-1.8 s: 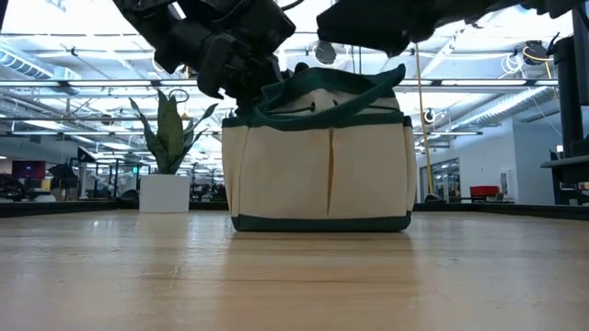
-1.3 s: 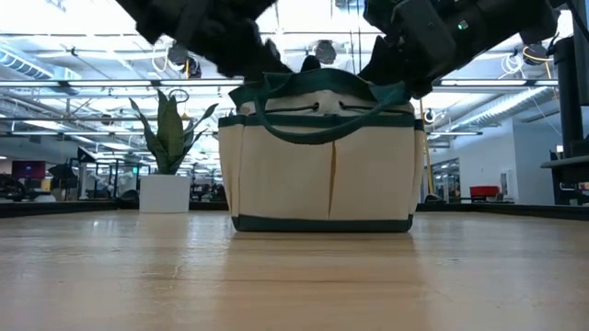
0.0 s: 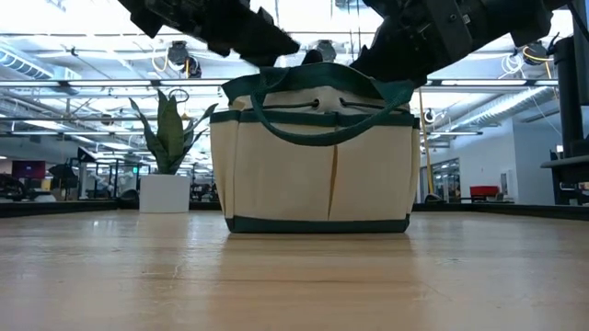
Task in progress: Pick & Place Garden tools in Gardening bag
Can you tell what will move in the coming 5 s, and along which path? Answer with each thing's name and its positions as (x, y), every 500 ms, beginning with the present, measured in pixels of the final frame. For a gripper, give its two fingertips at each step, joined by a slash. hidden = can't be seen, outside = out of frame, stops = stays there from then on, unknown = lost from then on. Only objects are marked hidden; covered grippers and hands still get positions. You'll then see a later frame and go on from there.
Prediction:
robot's left gripper: (298, 50)/(289, 44) (299, 47)/(291, 43) (307, 65)/(303, 64) (309, 69)/(306, 67) (312, 65)/(310, 63) (311, 69)/(309, 67) (310, 64)/(307, 61) (310, 66)/(306, 63) (303, 54)/(300, 51) (260, 13)/(258, 8) outside
robot's right gripper: (329, 96)/(325, 101) (325, 85)/(324, 90) outside/(321, 2) outside (294, 72)/(294, 72) (310, 103)/(310, 103) (323, 118)/(323, 118) (317, 90)/(315, 92) (346, 30)/(340, 40) outside/(365, 1) outside

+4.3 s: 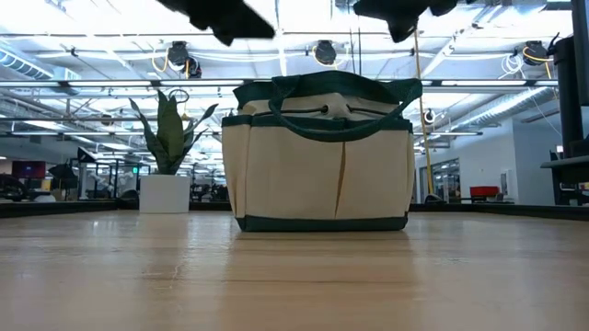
robot's left gripper: (275, 42)/(273, 38) outside outside outside outside (121, 2)/(121, 1) (122, 33)/(122, 32) (131, 43)/(131, 43) (139, 60)/(139, 60) (139, 68)/(139, 68) (142, 72)/(142, 72)
robot's right gripper: outside/(356, 8) outside outside outside (413, 6)/(413, 6) (430, 23)/(430, 23) (448, 40)/(448, 40) (454, 53)/(454, 53) (455, 68)/(455, 68) stops

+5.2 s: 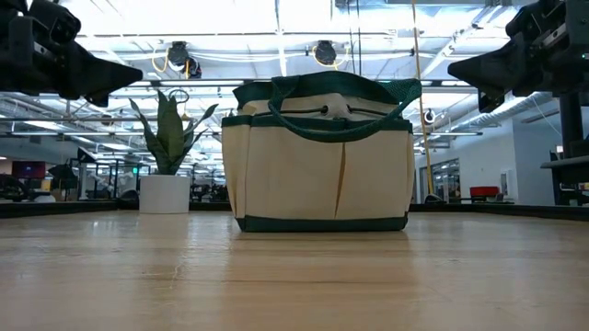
robot's left gripper: (142, 76)/(142, 75) (142, 76)/(142, 76) (142, 79)/(141, 79) (136, 76)/(134, 76) (137, 68)/(135, 67) stops
robot's right gripper: (455, 71)/(455, 71) (455, 77)/(455, 77) (456, 87)/(456, 87) stops

